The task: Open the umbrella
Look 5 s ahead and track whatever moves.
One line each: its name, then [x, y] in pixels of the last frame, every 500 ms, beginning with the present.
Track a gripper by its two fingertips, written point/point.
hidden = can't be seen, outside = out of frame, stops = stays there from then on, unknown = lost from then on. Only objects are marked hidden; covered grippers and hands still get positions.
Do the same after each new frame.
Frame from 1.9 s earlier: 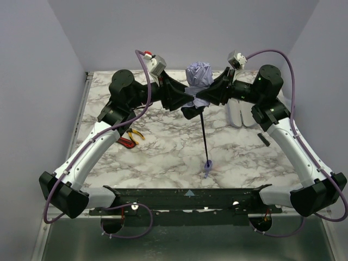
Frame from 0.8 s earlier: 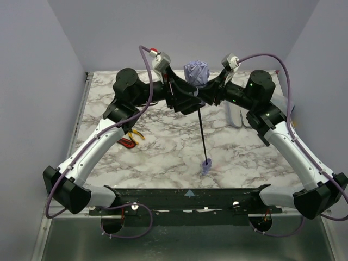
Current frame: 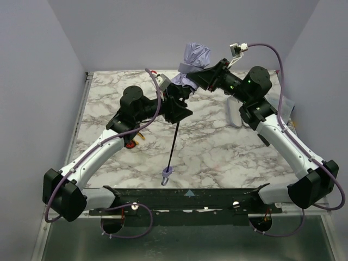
lavender folding umbrella: [187, 87] [167, 73] [171, 91] [178, 111] [184, 124] [182, 126] [195, 109] [186, 97] [174, 105] [166, 93] [172, 102]
robot's left gripper: [187, 104]/[192, 111] [168, 92]/[169, 93] [154, 76]/[154, 78] [159, 88]/[159, 88] [174, 96]/[174, 96] [178, 92]/[175, 96] [143, 56]/[145, 74] [160, 52]/[171, 66] [178, 58]/[181, 60] [176, 53]/[177, 54] [194, 85]/[195, 86]
robot's right gripper: [189, 73]/[191, 72] [197, 92]/[207, 86] [214, 88]/[233, 80] [200, 94]/[211, 81] [173, 117]/[178, 106] [176, 121]/[176, 120] [187, 100]/[188, 99] [183, 87]/[183, 86] [173, 96]/[174, 94] [179, 106]/[187, 90] [204, 94]/[215, 85]

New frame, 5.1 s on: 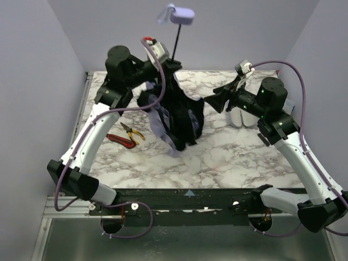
lavender folding umbrella: [174, 105] [182, 112] [184, 118] [185, 124] [188, 124] [189, 126] [191, 127] [191, 127] [191, 125] [190, 123] [192, 122]
robot's left gripper: [183, 66]/[184, 67] [195, 78]/[195, 79] [193, 78]/[194, 79] [187, 75]/[187, 77] [192, 80]/[192, 81] [192, 83]/[192, 84] [190, 84]/[190, 85] [191, 81]/[191, 82] [191, 82]/[192, 83] [191, 83]/[191, 84] [197, 83]/[197, 85]
robot's right gripper: [205, 97]/[213, 90] [197, 106]/[200, 101] [193, 129]/[197, 116] [208, 146]/[212, 126] [195, 111]/[196, 106] [196, 103]/[197, 101] [198, 105]/[202, 100] [186, 103]/[187, 101] [185, 109]/[189, 104] [189, 108]/[196, 94] [174, 109]/[177, 98]

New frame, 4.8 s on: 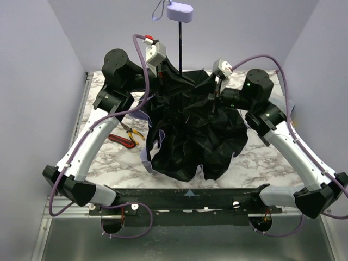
lavender folding umbrella: [191, 122] [194, 122] [197, 119] [198, 116] [190, 116] [185, 116] [186, 119] [184, 121] [187, 129] [187, 127] [186, 131]
robot's left gripper: [194, 83]/[195, 84] [197, 79]/[197, 81] [167, 81]/[176, 98] [174, 84]/[186, 95] [152, 97]/[164, 102] [153, 96]/[163, 104] [179, 88]/[181, 90] [191, 92]/[195, 93] [169, 89]/[178, 89] [162, 83]/[168, 91] [199, 114]/[200, 123]
robot's right gripper: [185, 108]/[189, 91] [173, 102]/[173, 100] [181, 93]/[182, 91] [186, 85]/[187, 84] [191, 84]/[192, 83] [189, 88]/[190, 87] [186, 90]/[187, 89] [185, 91]/[185, 90] [186, 93]/[187, 92] [189, 87]/[190, 86] [185, 86]/[186, 85]

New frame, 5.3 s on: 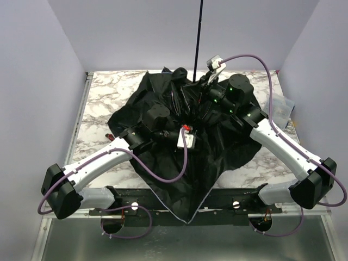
lavender folding umbrella: [185, 136] [177, 133] [176, 131] [176, 134] [173, 131] [168, 133] [168, 136] [171, 136] [174, 136] [182, 138] [191, 145]
robot's left gripper: [201, 142]/[200, 150] [189, 123]/[190, 134] [189, 91]/[194, 97] [190, 95]/[192, 98] [183, 107]/[186, 111] [181, 94]/[187, 102] [186, 87]/[191, 95] [189, 91]/[192, 96] [185, 95]/[192, 106] [173, 82]/[182, 101] [166, 48]/[179, 75]
robot's right gripper: [185, 85]/[186, 84] [184, 82]/[185, 81] [183, 81]/[185, 80] [184, 85]/[185, 84] [182, 86]/[184, 85] [181, 83]/[182, 82] [180, 84]/[181, 83] [182, 87]/[183, 86] [181, 88]/[182, 87] [180, 91]/[181, 90] [178, 100]/[179, 99]

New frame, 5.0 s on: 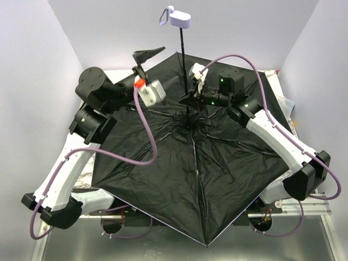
lavender folding umbrella: [191, 146] [218, 129] [234, 123] [242, 110] [239, 91] [230, 71] [226, 64] [230, 65] [237, 67] [232, 63] [224, 60]
robot's left gripper: [164, 47]/[177, 74] [163, 56]/[159, 71] [159, 50]/[153, 59] [159, 55]/[155, 80] [151, 60]/[166, 86] [163, 96]/[173, 108] [168, 138]/[172, 142] [167, 154]/[167, 154] [163, 162]/[164, 162] [165, 159]/[165, 159] [163, 153]/[164, 154]
robot's right gripper: [178, 101]/[179, 99] [182, 97]/[183, 95] [191, 101]/[192, 99] [196, 96]/[197, 95] [195, 94]/[195, 92] [192, 90]/[191, 88] [190, 89]/[190, 87] [194, 82]/[194, 79] [203, 79]/[203, 77] [204, 73]/[204, 72] [198, 59]/[198, 57]

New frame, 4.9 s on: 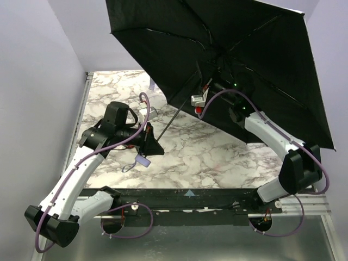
lavender folding umbrella: [226, 61] [217, 57] [217, 57] [233, 69] [237, 74] [235, 69] [234, 67] [240, 65] [256, 60] [254, 52] [249, 47]
robot's left gripper: [164, 154]/[165, 155] [162, 152]/[163, 152] [163, 151]/[163, 152] [169, 150]/[169, 150] [170, 151]/[171, 152] [172, 148]/[173, 149] [173, 148]/[173, 148] [173, 147]/[174, 148] [173, 140]/[177, 148] [165, 129]/[172, 143] [162, 129]/[170, 144]
robot's right gripper: [199, 61]/[199, 59] [195, 55]/[195, 53] [196, 55]/[196, 54] [211, 67]/[212, 60] [211, 80]/[212, 68] [207, 107]/[211, 91] [203, 102]/[219, 87] [197, 86]/[206, 89] [206, 74]/[207, 74] [228, 63]/[229, 63] [237, 69]/[237, 69]

